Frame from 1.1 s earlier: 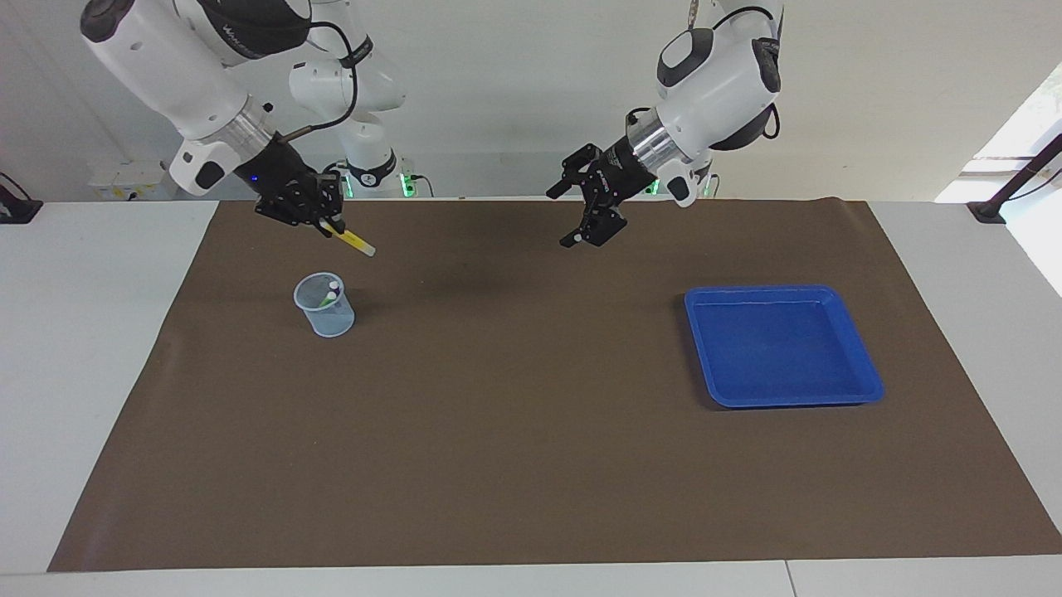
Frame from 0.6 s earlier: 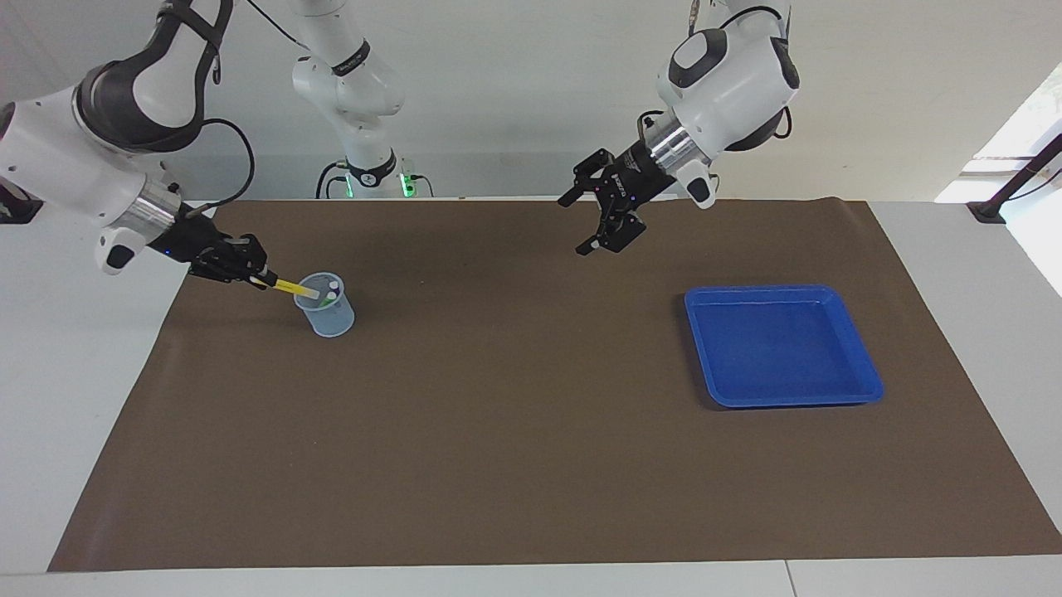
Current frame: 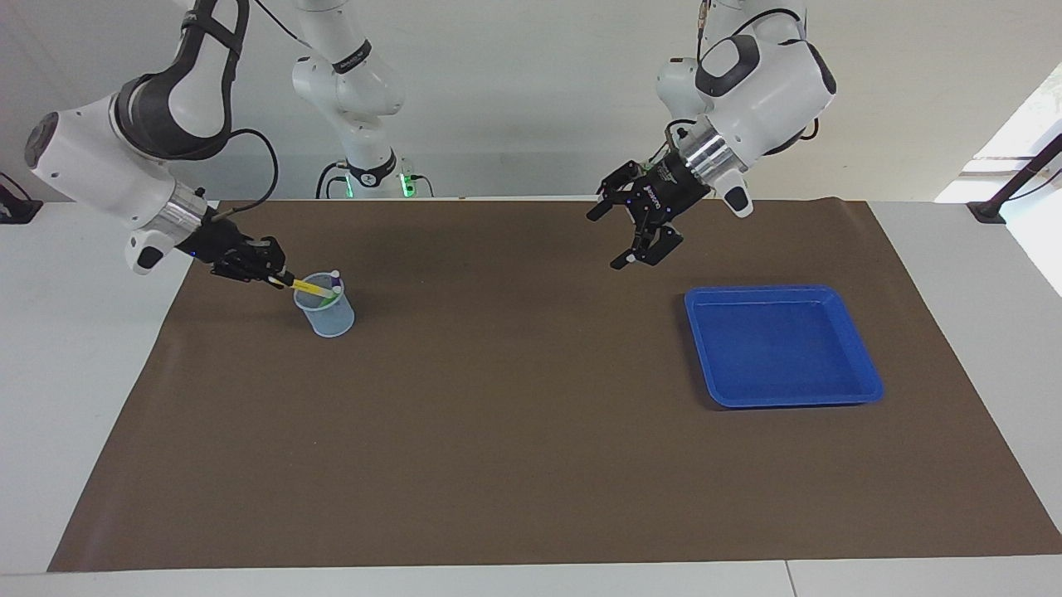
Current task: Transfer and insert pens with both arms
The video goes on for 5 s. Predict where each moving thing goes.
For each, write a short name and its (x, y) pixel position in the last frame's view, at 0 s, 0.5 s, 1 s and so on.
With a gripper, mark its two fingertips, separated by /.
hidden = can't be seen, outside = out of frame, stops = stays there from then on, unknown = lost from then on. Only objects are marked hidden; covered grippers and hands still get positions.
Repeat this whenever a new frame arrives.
robot's left gripper: (627, 268)/(613, 227) (675, 259)/(693, 233) (722, 222)/(767, 212) (754, 176)/(809, 180) (768, 180)/(825, 184) (767, 186)/(823, 186) (769, 200)/(824, 199) stops
robot's right gripper: (286, 282)/(293, 280) (282, 284)/(290, 281) (261, 281)/(293, 269) (192, 231)/(246, 217) (189, 221)/(250, 211) (200, 212)/(261, 206) (183, 201)/(246, 200) (190, 202)/(252, 200) (190, 205)/(252, 204) (201, 206)/(265, 203) (204, 206)/(268, 202)

